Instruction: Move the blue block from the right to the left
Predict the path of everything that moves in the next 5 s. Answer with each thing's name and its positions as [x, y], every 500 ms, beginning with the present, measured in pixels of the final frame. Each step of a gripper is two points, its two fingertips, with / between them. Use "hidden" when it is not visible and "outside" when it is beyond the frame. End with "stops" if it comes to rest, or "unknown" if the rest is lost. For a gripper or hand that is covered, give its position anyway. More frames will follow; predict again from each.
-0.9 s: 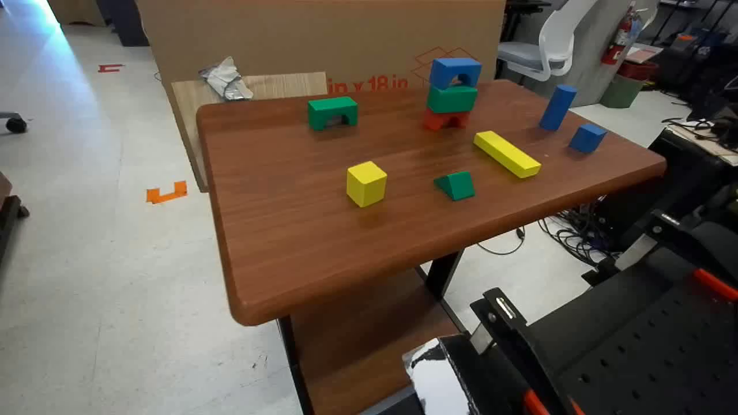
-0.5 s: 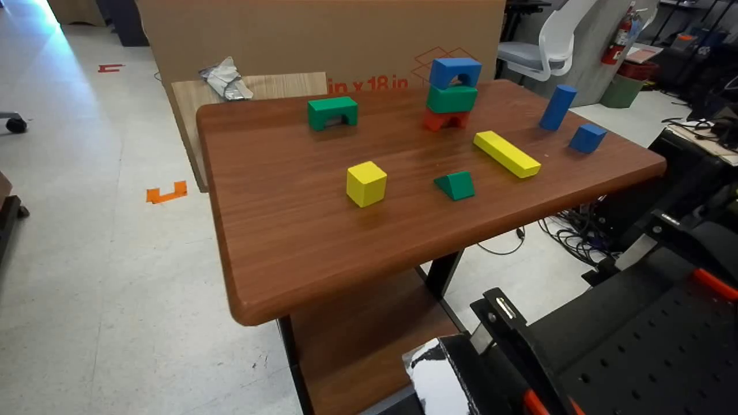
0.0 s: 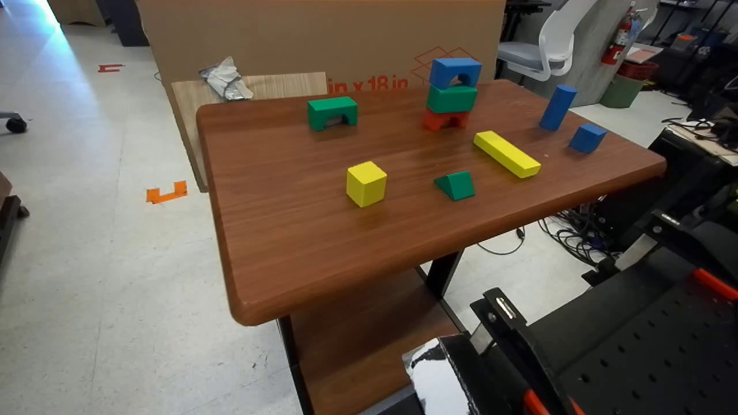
black robot gripper: outside outside outside outside outside [468, 21]/[535, 18] [460, 33]/[523, 30] [445, 45]/[507, 40] [430, 56]/[489, 50] [422, 64]/[481, 58] [426, 75]/[471, 68]

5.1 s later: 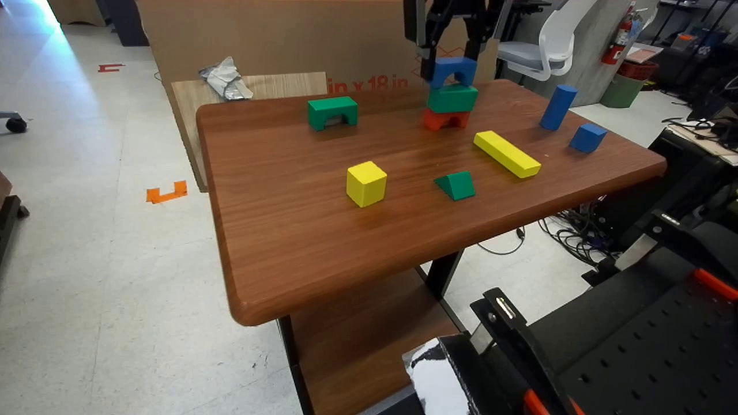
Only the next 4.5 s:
blue arch block: [453, 73] [435, 51] [396, 33] [360, 39] [345, 56] [340, 70] [338, 81] [337, 89] stops
black robot gripper: [427, 78]/[468, 70] [408, 58]/[452, 50] [364, 39]/[415, 32] [327, 46]/[381, 41] [314, 64]/[366, 58] [312, 78]/[360, 72] [310, 88]/[359, 82] [308, 94]/[359, 86] [298, 82]/[363, 74] [294, 68]/[366, 60]

